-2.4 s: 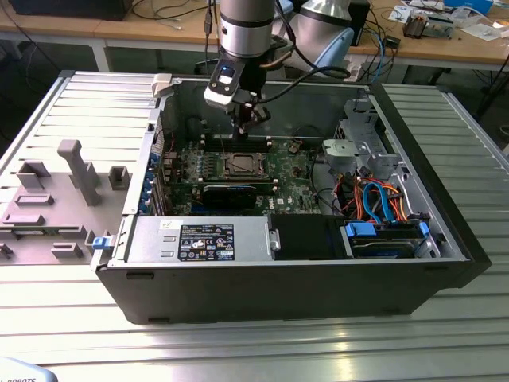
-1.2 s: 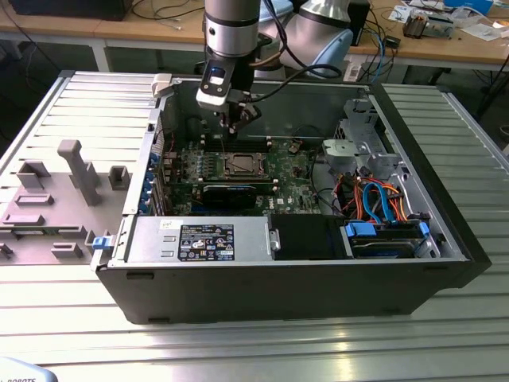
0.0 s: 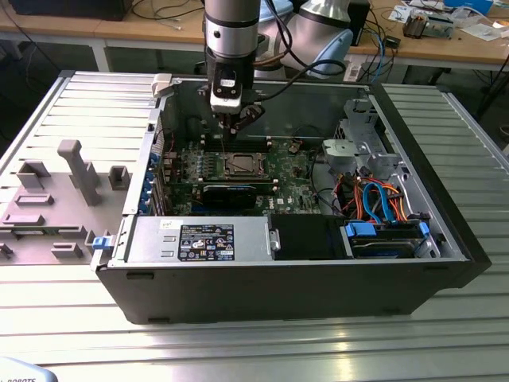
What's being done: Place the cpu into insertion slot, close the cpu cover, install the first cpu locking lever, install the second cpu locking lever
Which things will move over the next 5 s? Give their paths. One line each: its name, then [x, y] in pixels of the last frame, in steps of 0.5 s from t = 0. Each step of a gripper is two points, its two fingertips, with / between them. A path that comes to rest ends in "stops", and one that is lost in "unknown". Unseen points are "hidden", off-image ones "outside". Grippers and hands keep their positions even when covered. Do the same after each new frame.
gripper: [230, 141]/[229, 141] [230, 142]/[229, 142] [230, 142]/[229, 142] [228, 143]/[228, 143] [221, 143]/[221, 143] [221, 142]/[221, 142] [220, 142]/[220, 141] [220, 142]/[219, 142] [216, 143]/[216, 143] [212, 141]/[212, 141] [212, 138]/[212, 138]

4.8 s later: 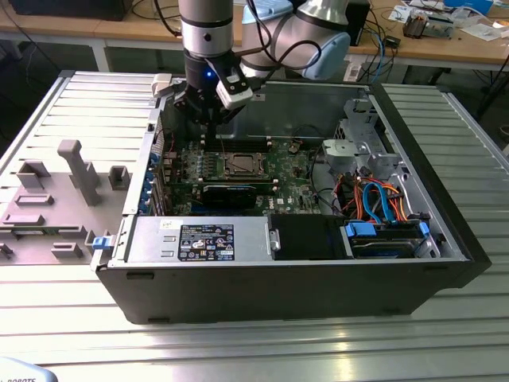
metal CPU locking lever: [222, 143] [222, 143] [222, 143] [222, 143] [222, 143] [222, 143] [223, 143] [226, 143] [231, 144] [237, 145] [239, 145]
gripper: [212, 139]/[212, 139] [212, 137]/[212, 137] [212, 134]/[212, 134] [213, 134]/[213, 134] [215, 134]/[215, 134] [216, 134]/[216, 134] [217, 133]/[217, 133] [220, 133]/[220, 133] [223, 134]/[223, 134] stops

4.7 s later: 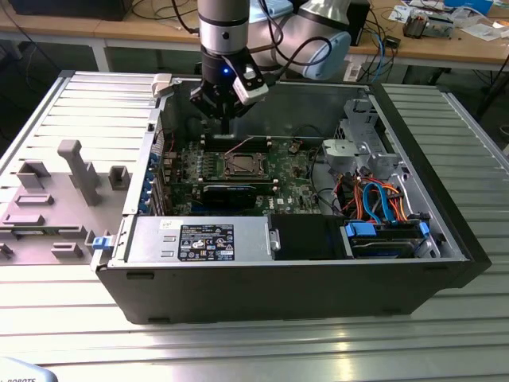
gripper: [225, 133]/[225, 133] [227, 133]/[226, 133] [230, 135]/[230, 135] [232, 136]/[231, 136] [234, 138]/[234, 138] [237, 140]/[237, 140] [238, 141]/[238, 141] [238, 141]/[238, 141] [239, 141]/[239, 141] stops

